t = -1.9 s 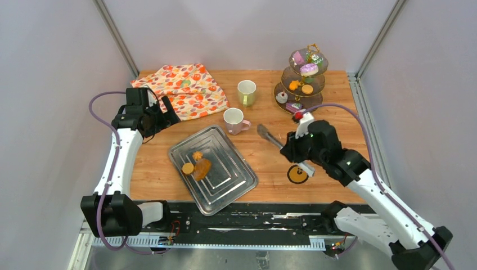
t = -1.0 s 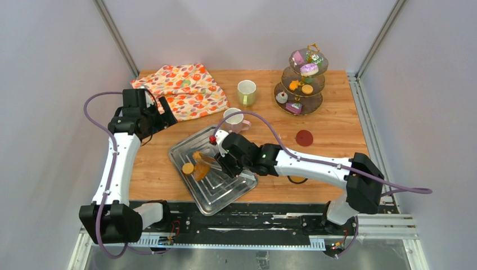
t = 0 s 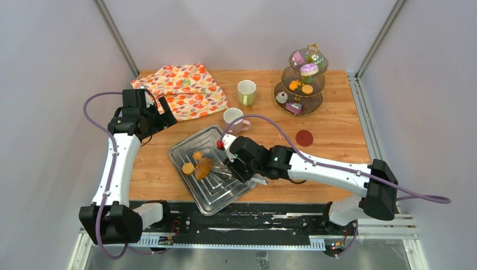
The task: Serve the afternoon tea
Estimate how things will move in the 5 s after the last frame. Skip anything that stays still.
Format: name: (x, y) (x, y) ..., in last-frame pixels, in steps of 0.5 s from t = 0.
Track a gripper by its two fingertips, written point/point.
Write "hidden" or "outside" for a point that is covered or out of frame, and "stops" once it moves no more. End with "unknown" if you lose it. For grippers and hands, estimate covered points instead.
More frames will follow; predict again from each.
metal tongs: (238, 174) (227, 181) (243, 177) (242, 177) (238, 176) (238, 172) (269, 164) (310, 155) (330, 129) (323, 114) (315, 113)
brown croissant pastry: (203, 169) (203, 169) (211, 159) (211, 159) (211, 156) (209, 154) (240, 136) (298, 126) (328, 101) hidden hidden
robot's right gripper: (233, 176)/(236, 172) (215, 187)/(217, 183) (244, 176)/(246, 173) (241, 179)/(247, 172) (235, 178)/(242, 172) (237, 173)/(239, 171) (269, 165)/(272, 163) (310, 155)/(314, 155) (329, 128)/(333, 129) (319, 111)/(322, 113) (311, 111)/(313, 112)

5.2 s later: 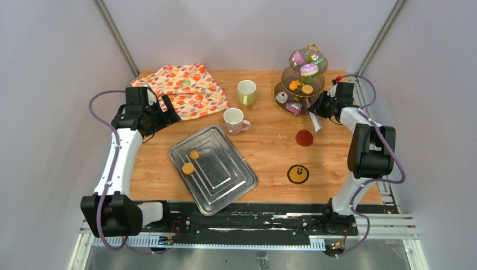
metal tongs: (312, 113) (316, 110) (322, 123) (311, 145) (266, 178) (228, 180) (224, 180) (219, 178) (215, 178) (217, 176) (229, 172)
round golden biscuit: (188, 169) (188, 169) (188, 169) (188, 169) (188, 169) (188, 169) (188, 169) (187, 168) (186, 167) (189, 165) (203, 161)
robot's right gripper: (309, 110)/(311, 111) (311, 106)/(316, 108) (319, 121)/(323, 123) (301, 144)/(305, 144) (259, 181)/(262, 178) (225, 184)/(228, 179) (221, 182)/(225, 175) (216, 181)/(220, 174) (213, 181)/(217, 173) (212, 179)/(216, 171) (225, 171)/(230, 164)

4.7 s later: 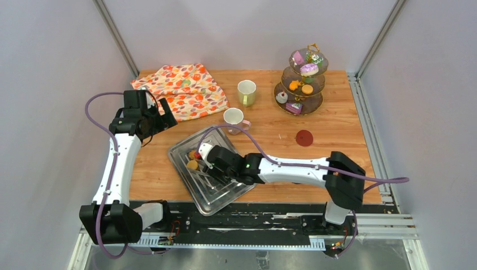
metal tongs: (220, 175) (238, 170) (245, 169) (264, 161) (301, 149) (320, 136) (318, 124) (315, 120) (318, 120) (330, 123) (338, 125)
round golden biscuit: (192, 165) (212, 158) (219, 156) (240, 145) (287, 130) (315, 118) (314, 107) (310, 104) (308, 104) stops
robot's right gripper: (216, 177)/(220, 169) (236, 171)/(241, 164) (242, 170)/(248, 164) (257, 163)/(263, 158) (301, 145)/(309, 145) (321, 135)/(329, 137) (317, 120)/(324, 122) (311, 118)/(319, 119) (312, 116)/(320, 117) (321, 118)/(324, 118) (336, 128)/(339, 129)

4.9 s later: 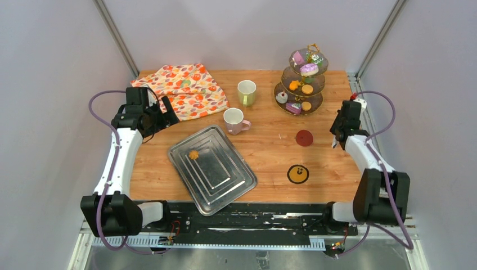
light green mug: (247, 92) (247, 92) (247, 92) (247, 92) (247, 92) (247, 92) (247, 92) hidden (262, 102) (290, 120) (306, 130)
robot's left gripper: (158, 130)/(179, 120) (158, 129)/(178, 119) (160, 128)/(180, 119) (160, 128)/(180, 119) (172, 130)/(193, 124) (189, 162)/(210, 160) (188, 161)/(209, 159) (187, 161)/(208, 159) (187, 159)/(208, 157) (190, 154)/(212, 152) (192, 155)/(213, 153)
robot's right gripper: (337, 127)/(340, 129) (332, 125)/(340, 128) (332, 116)/(346, 122) (293, 127)/(308, 129) (262, 125)/(278, 125) (249, 100)/(264, 101) (241, 100)/(256, 101) (247, 106)/(248, 106) (264, 116)/(266, 115) (299, 148)/(301, 147) (308, 139)/(310, 139)

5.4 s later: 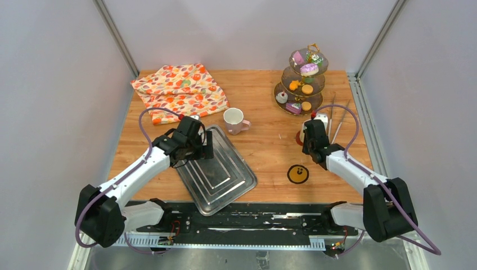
pink mug: (235, 121) (235, 121) (235, 121) (235, 121) (235, 121) (235, 121) (252, 122) (282, 135) (302, 161) (301, 167) (301, 168)
robot's left gripper: (191, 155)/(213, 154) (191, 155)/(212, 154) (192, 151)/(213, 150) (187, 150)/(209, 147) (177, 152)/(198, 146) (176, 152)/(198, 147) (178, 152)/(200, 147) (183, 146)/(205, 141) stops
robot's right gripper: (308, 145)/(310, 146) (304, 143)/(309, 144) (301, 131)/(319, 134) (257, 132)/(274, 124) (240, 134)/(251, 122) (241, 132)/(245, 128) (254, 131)/(255, 130) (289, 161)/(291, 160) (301, 174)/(304, 174) (302, 182)/(304, 182) (297, 175)/(314, 176)

